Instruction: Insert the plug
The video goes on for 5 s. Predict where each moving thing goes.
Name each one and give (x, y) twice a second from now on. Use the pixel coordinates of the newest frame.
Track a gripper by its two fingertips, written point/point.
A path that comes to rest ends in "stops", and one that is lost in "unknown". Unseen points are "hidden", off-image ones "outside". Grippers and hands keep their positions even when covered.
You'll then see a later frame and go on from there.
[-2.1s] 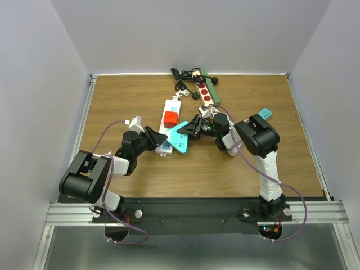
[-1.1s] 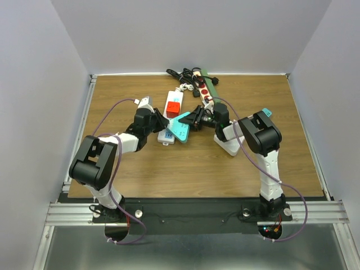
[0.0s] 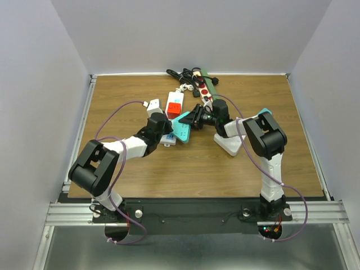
white power strip: (172, 118) (172, 118) (172, 118) (172, 119) (172, 119) (172, 119) (172, 119) (171, 122) (169, 128) (173, 138) (172, 140)
red cube adapter: (174, 110) (174, 110) (174, 110) (174, 111) (174, 111) (174, 111) (174, 111) (174, 114) (174, 120) (177, 131) (175, 133)
teal triangular adapter: (182, 127) (182, 128) (183, 129) (183, 130) (183, 130) (183, 129) (183, 129) (181, 133) (176, 141) (177, 153) (176, 155)
robot's left gripper: (168, 124)/(170, 124) (175, 127)/(178, 127) (177, 129)/(180, 129) (171, 137)/(174, 136) (156, 145)/(159, 144) (160, 110)/(176, 109) (168, 111)/(184, 113) (169, 112)/(181, 115) (168, 122)/(178, 127) (172, 130)/(182, 138) (168, 132)/(182, 141)
robot's right gripper: (181, 122)/(183, 125) (182, 123)/(186, 126) (183, 123)/(188, 127) (185, 121)/(196, 126) (207, 110)/(221, 115) (210, 113)/(224, 117) (212, 114)/(226, 118) (213, 116)/(228, 120) (214, 115)/(229, 119) (214, 115)/(228, 120) (217, 114)/(231, 119)

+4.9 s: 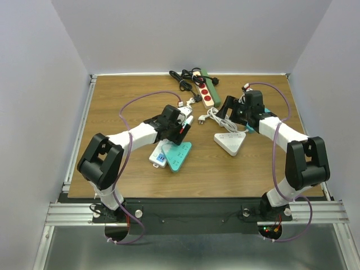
white triangular adapter: (231, 142) (231, 142) (231, 142) (231, 142) (231, 142) (231, 142) (232, 142) (230, 141) (229, 141) (227, 131) (220, 126)
robot's left gripper: (169, 132)/(182, 140) (166, 120)/(181, 129) (200, 110)/(219, 114) (216, 134)/(232, 132) (221, 146)/(237, 142) (223, 152)/(237, 147) (225, 150)/(237, 144) (219, 144)/(227, 139) (220, 141)/(224, 138) (216, 131)/(220, 130) (210, 123)/(213, 123)
robot's right gripper: (216, 114)/(230, 119) (222, 110)/(236, 115) (232, 105)/(245, 111) (242, 102)/(257, 108) (241, 107)/(256, 114) (241, 107)/(256, 114) (241, 107)/(256, 114) (241, 107)/(256, 114) (240, 106)/(254, 112) (227, 102)/(239, 106) (221, 109)/(226, 109)

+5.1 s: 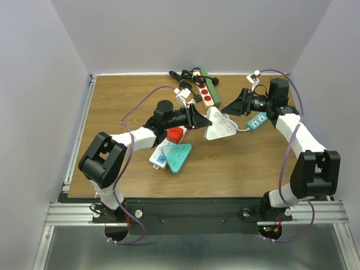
white triangular adapter: (219, 125) (219, 125) (218, 128) (215, 124) (213, 118) (206, 115) (202, 117) (197, 123) (194, 123) stops
robot's left gripper: (209, 122)/(212, 122) (209, 122)/(212, 122) (209, 122)/(212, 123) (188, 112)/(201, 113) (159, 98)/(174, 97) (165, 101)/(180, 102) (171, 104)/(184, 106) (172, 108)/(185, 109) stops
robot's right gripper: (221, 111)/(225, 110) (216, 118)/(219, 116) (214, 123)/(214, 122) (212, 119)/(213, 119) (211, 112)/(213, 114) (207, 107)/(208, 110) (202, 109)/(203, 112) (198, 115)/(199, 119) (194, 116)/(196, 119) stops

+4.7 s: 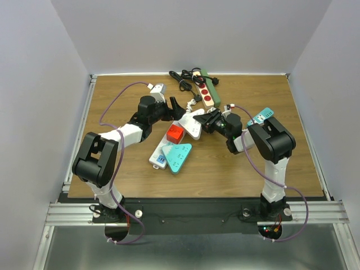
robot's left gripper: (173, 110)/(185, 111) (172, 110)/(185, 111) (178, 114)/(190, 116) (178, 117)/(186, 118) (182, 116)/(186, 118) (183, 116)/(186, 117) (184, 116)/(186, 117) (183, 118)/(185, 119) stops
robot's right gripper: (194, 116)/(195, 119) (194, 115)/(195, 118) (195, 116)/(196, 119) (196, 116)/(198, 120) (197, 117)/(199, 120) (198, 118)/(201, 123) (199, 118)/(204, 124) (195, 121)/(203, 126) (191, 123)/(200, 127) (192, 124)/(201, 128) (192, 126)/(203, 130)

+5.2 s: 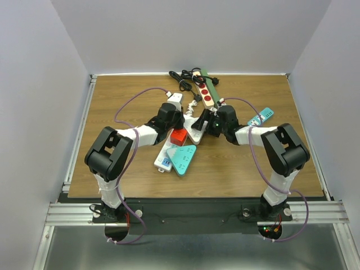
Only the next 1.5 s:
robot's left gripper: (181, 120)/(184, 120) (169, 115)/(183, 117) (125, 96)/(143, 92) (110, 102)/(129, 96)
robot's right gripper: (193, 126)/(205, 131) (202, 121)/(216, 125) (247, 105)/(263, 112) (259, 103)/(275, 111)

